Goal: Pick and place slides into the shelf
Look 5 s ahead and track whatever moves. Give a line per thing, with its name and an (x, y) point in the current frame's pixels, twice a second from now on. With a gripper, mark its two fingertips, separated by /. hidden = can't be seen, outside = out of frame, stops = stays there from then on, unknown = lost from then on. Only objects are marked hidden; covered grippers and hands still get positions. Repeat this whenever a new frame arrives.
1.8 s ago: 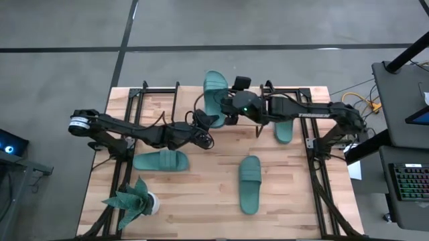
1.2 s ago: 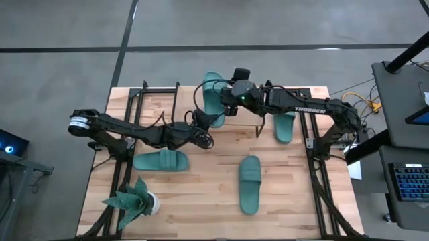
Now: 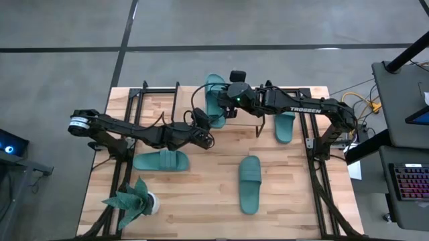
teal slide sandal: (215, 101) (225, 100) (233, 101) (241, 103) (248, 103) stops
robot's left gripper: (218, 116)/(218, 119) (202, 110)/(204, 121) (188, 114)/(191, 126) (188, 114)/(191, 126) (188, 114)/(191, 126) (190, 115)/(193, 127) (190, 115)/(193, 127) (190, 114)/(193, 126) stops
robot's right gripper: (223, 87)/(223, 87) (227, 87)/(227, 87) (238, 89)/(238, 89) (248, 91)/(248, 91) (251, 92)/(251, 92) (251, 91)/(251, 91) (251, 94)/(253, 90) (251, 97)/(254, 90) (252, 112)/(253, 106) (252, 99)/(254, 94) (252, 95)/(253, 90)

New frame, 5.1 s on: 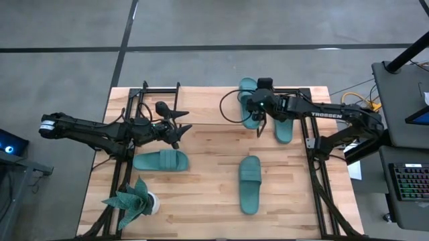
robot's right gripper: (251, 96)/(252, 91) (249, 92)/(249, 92) (250, 86)/(250, 86) (248, 88)/(248, 88) (249, 90)/(250, 86) (248, 92)/(249, 85) (256, 110)/(257, 103) (260, 125)/(261, 119) (256, 158)/(257, 152) (252, 180)/(252, 174) (250, 188)/(250, 178)

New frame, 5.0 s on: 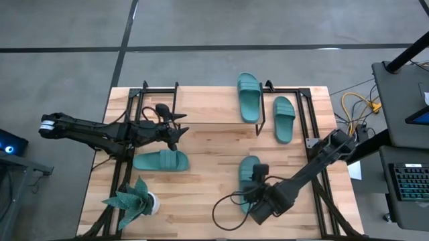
teal slide sandal: (250, 185) (250, 185) (250, 185) (249, 183) (248, 181) (241, 160) (233, 139) (226, 118) (224, 108) (223, 99) (223, 91)
robot's left gripper: (186, 115)/(188, 127) (186, 115)/(188, 127) (186, 116)/(188, 127) (186, 116)/(188, 127) (186, 116)/(188, 128) (186, 116)/(188, 128) (185, 118)/(187, 129) (182, 115)/(185, 127) (177, 113)/(181, 125) stops
robot's right gripper: (250, 188)/(250, 178) (248, 184)/(248, 175) (248, 177)/(249, 170) (250, 171)/(250, 171) (249, 166)/(249, 166) (243, 155)/(243, 155) (235, 129)/(236, 129) (226, 103)/(226, 103) (222, 85)/(222, 85) (220, 78)/(220, 77) (220, 78)/(220, 78)

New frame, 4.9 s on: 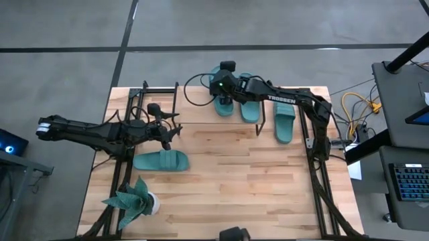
robot's right gripper: (220, 78)/(220, 78) (224, 78)/(224, 78) (226, 80)/(226, 80) (228, 82)/(228, 82) (228, 85)/(229, 81) (228, 88)/(229, 82) (228, 94)/(229, 88) (253, 109)/(255, 103) (279, 126)/(281, 121) (283, 132)/(285, 126) (283, 127)/(287, 120)

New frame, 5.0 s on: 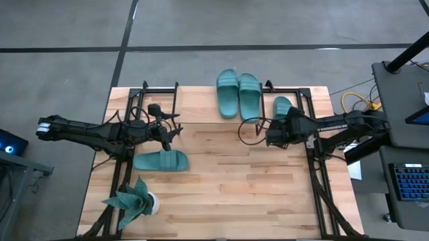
teal slide sandal: (284, 119) (284, 119) (284, 119) (284, 119) (284, 119) (284, 119) (284, 119) (284, 119) (285, 117) (286, 112) (284, 107)
robot's right gripper: (283, 127)/(287, 120) (276, 124)/(279, 117) (279, 99)/(283, 96) (284, 110)/(287, 105) (288, 117)/(289, 112) (285, 117)/(285, 112) (284, 117)/(284, 111) (285, 115)/(285, 112) (286, 112)/(286, 112) (290, 107)/(290, 107) (294, 96)/(294, 96)

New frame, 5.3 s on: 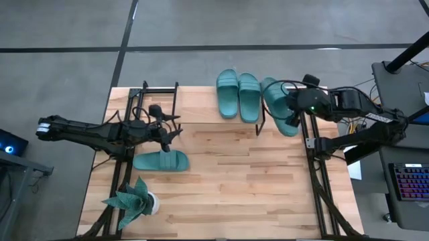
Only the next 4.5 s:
teal slide sandal: (280, 106) (256, 130) (242, 143) (239, 147) (237, 148) (237, 147) (236, 146) (226, 129) (215, 109) (213, 103)
robot's left gripper: (179, 117)/(182, 128) (181, 124)/(181, 136) (187, 131)/(187, 143) (201, 132)/(202, 143) (209, 137)/(209, 148) (215, 141)/(214, 151) (213, 146)/(213, 147) (211, 139)/(211, 140) (198, 119)/(198, 120) (196, 114)/(196, 114)
robot's right gripper: (285, 96)/(285, 96) (254, 121)/(254, 121) (243, 132)/(243, 131) (238, 139)/(238, 139) (237, 140)/(237, 140) (237, 140)/(237, 140) (237, 137)/(237, 137) (237, 118)/(238, 112) (243, 112)/(245, 100) (236, 125)/(235, 117)

